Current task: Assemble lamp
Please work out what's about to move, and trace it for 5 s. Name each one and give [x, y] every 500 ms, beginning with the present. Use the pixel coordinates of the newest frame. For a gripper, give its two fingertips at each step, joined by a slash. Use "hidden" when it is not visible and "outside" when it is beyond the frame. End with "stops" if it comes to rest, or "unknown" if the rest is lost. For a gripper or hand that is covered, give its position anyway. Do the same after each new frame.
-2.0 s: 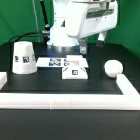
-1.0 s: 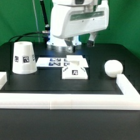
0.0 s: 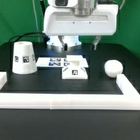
white lamp base: [75, 69] [75, 69] [75, 69] [75, 69] [75, 69] [75, 69] [75, 69] [79, 72] [86, 77] [98, 83] [107, 88]
gripper: [67, 50]/[90, 50] [63, 53]/[85, 53] [64, 54]/[85, 54] [64, 57]/[85, 57] [64, 61]/[84, 60] [66, 61]/[83, 60] [66, 61]/[82, 60] [71, 64]/[87, 63] [78, 69]/[95, 68] [87, 74]/[105, 73] [98, 79]/[118, 78]

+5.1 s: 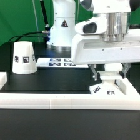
gripper: [99, 79]/[119, 78] [101, 81]/[122, 80] [97, 74]/[122, 72] [96, 64]/[119, 62] [104, 58]/[124, 56] [107, 59]/[127, 57] [107, 60]/[126, 58] [106, 61]/[126, 60] [106, 61]/[125, 60] [105, 65]/[124, 64] [104, 69]/[122, 68]

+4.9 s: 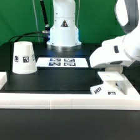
white light bulb: [113, 68] [113, 68] [112, 67] [112, 63] [108, 47] [107, 45] [103, 49] [98, 46] [96, 48] [98, 45] [104, 40]
gripper: [104, 68]/[122, 67] [102, 70]/[121, 69] [104, 71]/[119, 70] [103, 67]/[118, 65] [98, 51]/[114, 48] [97, 50]/[114, 46] [94, 53]/[111, 49] [89, 50]/[106, 47] [87, 50]/[104, 48] [89, 46]/[105, 45] [95, 41]/[112, 40]

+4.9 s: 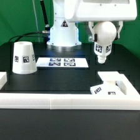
white light bulb: [104, 40] [103, 41] [107, 41] [111, 43] [115, 48] [115, 53] [115, 56] [115, 57] [115, 56] [114, 56] [113, 56]
gripper: [95, 41]/[113, 40] [95, 42]/[112, 41] [103, 38]/[118, 39] [105, 41]/[119, 42] [108, 48]/[122, 48] [108, 52]/[122, 52] [109, 55]/[123, 54] [109, 56]/[123, 56] [107, 55]/[123, 55] [104, 49]/[121, 48] [105, 47]/[122, 47]

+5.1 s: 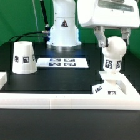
white light bulb: [113, 56] [114, 56] [114, 56] [114, 57] [113, 57] [112, 57] [110, 58] [110, 58] [111, 58] [112, 58] [112, 58]
gripper: [106, 46]/[123, 46] [104, 50]/[121, 48] [102, 53]/[119, 51] [105, 53]/[119, 51] [103, 53]/[121, 52] [99, 54]/[122, 52] [98, 54]/[122, 52] [101, 54]/[122, 53] [105, 54]/[122, 54] [110, 53]/[122, 54] [109, 53]/[124, 54]

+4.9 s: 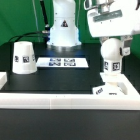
gripper: [109, 53]/[123, 54] [101, 55]/[125, 54] [97, 55]/[125, 52] [96, 55]/[123, 51] [103, 55]/[125, 51] [107, 56]/[121, 52] [109, 55]/[118, 51] [110, 55]/[118, 52] [106, 55]/[122, 52] [102, 54]/[124, 52] [100, 54]/[124, 54]

